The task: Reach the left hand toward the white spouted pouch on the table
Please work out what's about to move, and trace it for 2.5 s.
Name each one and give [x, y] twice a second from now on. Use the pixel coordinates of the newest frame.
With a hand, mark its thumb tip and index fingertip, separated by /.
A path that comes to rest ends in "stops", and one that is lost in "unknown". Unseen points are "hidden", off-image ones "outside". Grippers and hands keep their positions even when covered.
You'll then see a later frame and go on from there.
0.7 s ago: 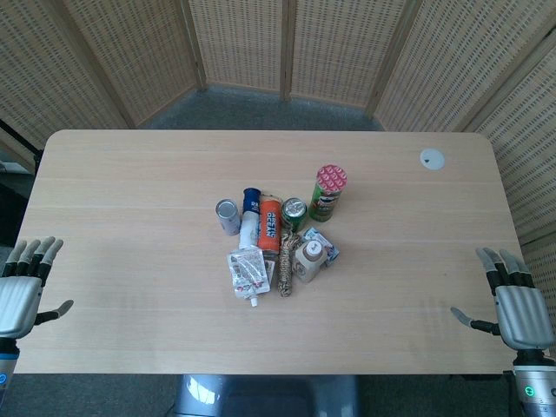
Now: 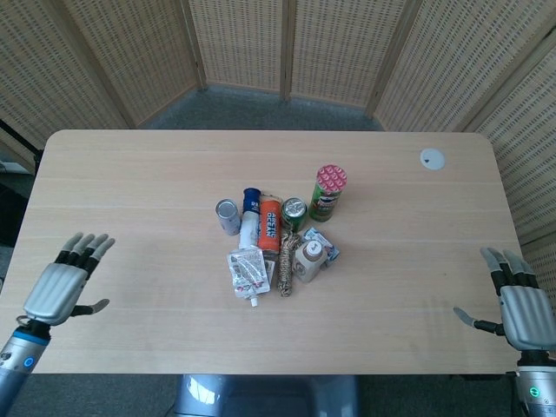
left robot hand: [108, 301]/[114, 240] [165, 307]/[204, 265] [206, 297]/[244, 265] [237, 286]/[268, 260] [253, 282]/[272, 262] [258, 281]/[267, 267]
right robot hand: [454, 308]/[482, 249] [459, 308]/[488, 248] [468, 305]/[500, 245] [474, 302]/[509, 243] stops

